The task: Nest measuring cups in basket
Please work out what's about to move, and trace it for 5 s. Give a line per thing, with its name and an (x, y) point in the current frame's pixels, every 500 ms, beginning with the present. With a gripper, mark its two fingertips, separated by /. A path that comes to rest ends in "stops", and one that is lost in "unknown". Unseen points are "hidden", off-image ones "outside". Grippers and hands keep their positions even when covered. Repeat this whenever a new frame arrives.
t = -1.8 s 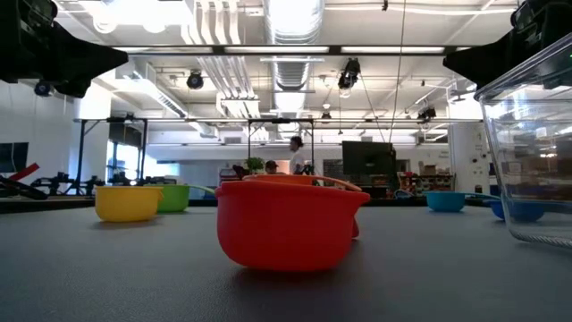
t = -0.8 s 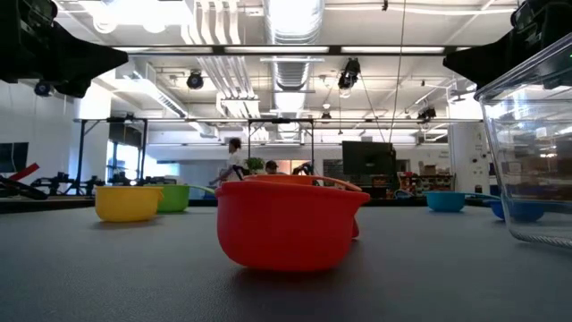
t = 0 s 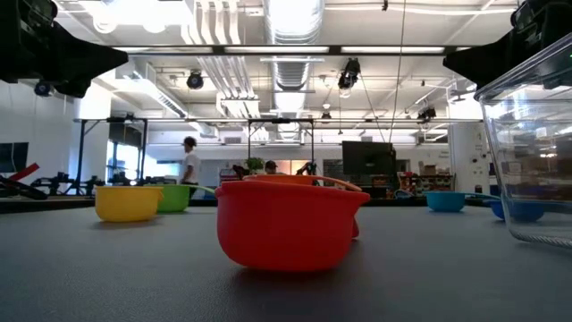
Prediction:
robot's left gripper: (125, 58)/(125, 58) (125, 58)/(125, 58) (125, 58)/(125, 58) (125, 58)/(125, 58) (125, 58)/(125, 58) (125, 58)/(125, 58) (125, 58)/(125, 58) (125, 57)/(125, 57) (131, 36)/(131, 36) (151, 18)/(151, 18) (188, 102)/(193, 100)

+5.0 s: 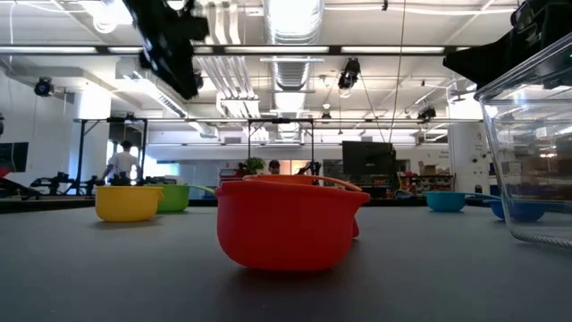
green measuring cup: (171, 197) (171, 197) (171, 197) (181, 182) (203, 157) (251, 128) (275, 133) (283, 160) (282, 188) stops
robot's left gripper: (188, 102)/(193, 100) (179, 168)/(184, 170) (171, 181)/(176, 184) (163, 202)/(165, 203) (223, 141)/(223, 141) (275, 86)/(275, 86) (289, 147)/(289, 147) (286, 159)/(286, 159) (269, 149)/(268, 150) (263, 153)/(265, 156) (271, 177)/(275, 180)

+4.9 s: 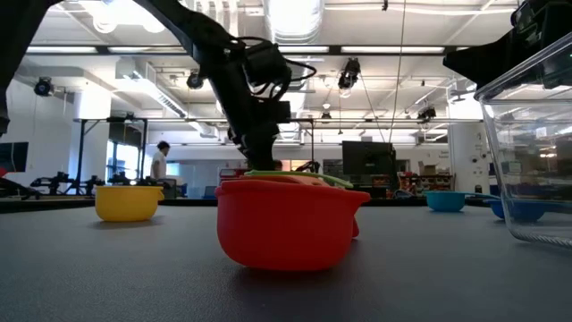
purple measuring cup: hidden hidden (273, 157) (284, 132) (284, 168) (283, 182) stops
robot's left gripper: (269, 175)/(273, 177) (267, 195)/(269, 198) (280, 149)/(280, 149) (277, 135)/(277, 135) (265, 152)/(262, 152) (269, 147)/(264, 147) (261, 100)/(257, 98) (230, 68)/(228, 65) (208, 117)/(208, 118) (215, 81)/(217, 78) (178, 134)/(180, 133)
robot's right gripper: (449, 64)/(447, 66) (449, 64)/(447, 66) (449, 64)/(447, 66) (449, 64)/(447, 65) (449, 64)/(447, 65) (449, 64)/(447, 65) (449, 64)/(447, 66) (449, 64)/(447, 66) (453, 26)/(451, 29) (457, 5)/(453, 11) (409, 36)/(407, 41)

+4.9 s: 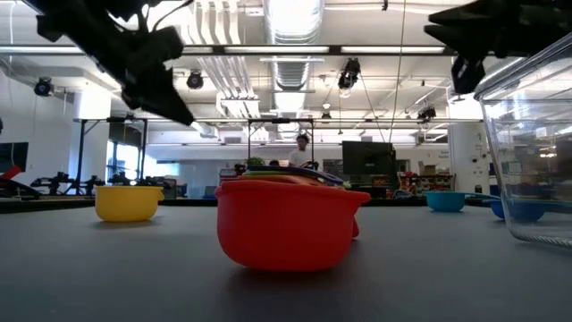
yellow measuring cup: (128, 203) (128, 203) (128, 203) (138, 182) (154, 148) (170, 114) (199, 97) (220, 98) (221, 102) (218, 98) (224, 157)
robot's left gripper: (189, 124)/(191, 122) (153, 162)/(156, 161) (126, 185)/(128, 183) (122, 194)/(126, 192) (131, 205)/(131, 205) (175, 147)/(175, 147) (219, 93)/(219, 92) (244, 110)/(244, 110) (239, 114)/(239, 114) (235, 117)/(235, 117) (221, 99)/(216, 94)
robot's right gripper: (420, 30)/(418, 36) (376, 84)/(376, 88) (376, 85)/(376, 88) (376, 91)/(376, 95) (375, 92)/(375, 96) (375, 93)/(375, 96) (354, 41)/(354, 44) (305, 47)/(305, 60) (259, 102)/(260, 110) (254, 98)/(254, 103) (265, 116)/(266, 117)

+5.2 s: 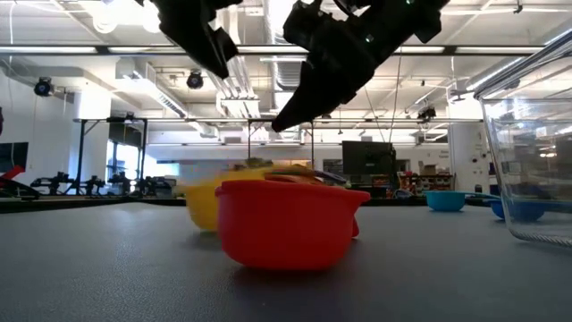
yellow measuring cup: (228, 199) (256, 185) (273, 176) (273, 176) (268, 167) (263, 139) (277, 105) (291, 139) (290, 146) (288, 153) (288, 156)
robot's left gripper: (223, 76)/(218, 71) (207, 97)/(202, 92) (217, 94)/(212, 88) (238, 41)/(233, 35) (236, 62)/(232, 57) (236, 69)/(231, 64) (229, 46)/(225, 39) (228, 60)/(224, 54) (226, 66)/(222, 61) stops
robot's right gripper: (273, 122)/(273, 122) (293, 118)/(293, 118) (319, 125)/(318, 126) (295, 134)/(287, 141) (295, 173)/(290, 173) (273, 118)/(273, 119) (292, 108)/(293, 109) (297, 133)/(301, 143) (293, 100)/(297, 115) (309, 131)/(311, 139) (310, 143)/(310, 144)

